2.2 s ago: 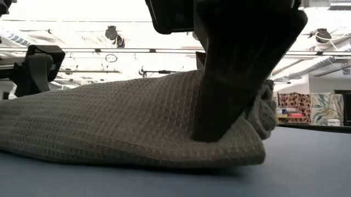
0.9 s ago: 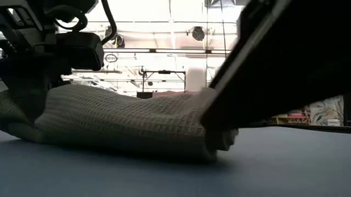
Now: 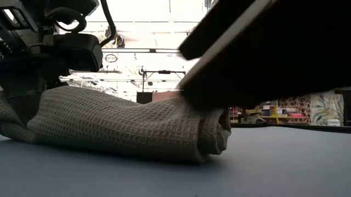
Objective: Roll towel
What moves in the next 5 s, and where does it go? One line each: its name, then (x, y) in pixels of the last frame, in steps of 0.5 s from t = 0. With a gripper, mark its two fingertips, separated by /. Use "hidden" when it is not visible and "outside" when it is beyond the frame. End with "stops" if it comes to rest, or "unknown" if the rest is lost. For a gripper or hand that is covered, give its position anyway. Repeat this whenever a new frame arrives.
gray waffle-weave towel: (112, 124) (110, 124) (108, 116) (112, 108) (109, 112) (112, 107) (116, 102) (119, 98) (117, 103) (112, 107) (112, 113)
left gripper: (27, 124)/(47, 116) (29, 124)/(48, 116) (4, 117)/(35, 113) (7, 113)/(33, 110) (15, 74)/(48, 95) (35, 91)/(54, 92) (55, 108)/(60, 88) (66, 105)/(79, 81) (69, 101)/(81, 90) (76, 92)/(86, 88) (87, 94)/(96, 91)
right gripper: (185, 97)/(182, 54) (167, 146)/(174, 121) (165, 143)/(179, 126) (165, 107)/(184, 98) (157, 116)/(183, 104) (155, 100)/(182, 93) (153, 83)/(181, 82) (157, 75)/(183, 75) (179, 43)/(191, 45) (183, 30)/(190, 28) (173, 73)/(181, 70)

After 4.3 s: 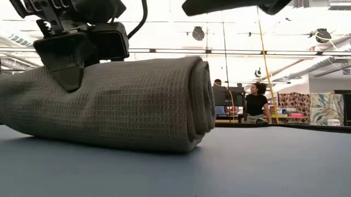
gray waffle-weave towel: (112, 105) (112, 111) (112, 117) (113, 121) (114, 122) (116, 124) (114, 121) (115, 125) (124, 127) (118, 123) (118, 123)
left gripper: (72, 91)/(82, 86) (83, 93)/(92, 90) (94, 95)/(101, 94) (99, 97)/(106, 97) (96, 101)/(103, 101) (91, 105)/(99, 104) (110, 70)/(112, 69) (86, 96)/(91, 95) (71, 120)/(81, 117) (94, 85)/(98, 83) (76, 77)/(88, 57)
right gripper: (186, 13)/(193, 11) (177, 56)/(184, 53) (167, 99)/(175, 96) (163, 125)/(171, 122) (165, 127)/(173, 123) (167, 129)/(175, 125) (167, 127)/(175, 124) (167, 128)/(175, 124) (160, 112)/(170, 112) (162, 119)/(173, 119) (162, 119)/(173, 119)

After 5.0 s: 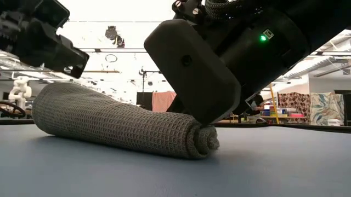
gray waffle-weave towel: (118, 123) (121, 123) (124, 123) (124, 125) (118, 128) (119, 133) (123, 131) (124, 129) (125, 127) (130, 125) (133, 123)
left gripper: (76, 77)/(88, 57) (75, 91)/(86, 77) (74, 104)/(84, 97) (69, 116)/(78, 113) (87, 79)/(95, 71) (77, 113)/(88, 108) (74, 121)/(85, 117) (74, 101)/(87, 86) (70, 87)/(84, 66) (70, 84)/(87, 75) (81, 56)/(102, 29)
right gripper: (162, 119)/(173, 119) (142, 100)/(185, 110) (122, 80)/(198, 101) (104, 93)/(213, 114) (105, 111)/(217, 128) (105, 115)/(219, 130) (103, 100)/(205, 117) (107, 73)/(206, 90) (109, 57)/(212, 72) (111, 45)/(215, 65) (153, 10)/(222, 26)

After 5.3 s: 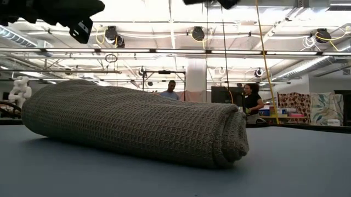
left gripper: (85, 43)/(104, 7) (79, 59)/(105, 43) (87, 73)/(121, 64) (93, 83)/(127, 77) (72, 79)/(109, 64) (75, 68)/(105, 52) (72, 56)/(97, 35) (67, 58)/(84, 34) (64, 60)/(78, 33) (66, 61)/(85, 39) (69, 66)/(88, 44)
right gripper: (185, 2)/(228, 8) (222, 48)/(248, 60) (245, 74)/(265, 85) (256, 82)/(278, 93) (254, 89)/(280, 96) (260, 81)/(280, 92) (267, 74)/(284, 89) (275, 70)/(287, 78) (289, 68)/(286, 43) (294, 66)/(292, 44) (294, 65)/(293, 40)

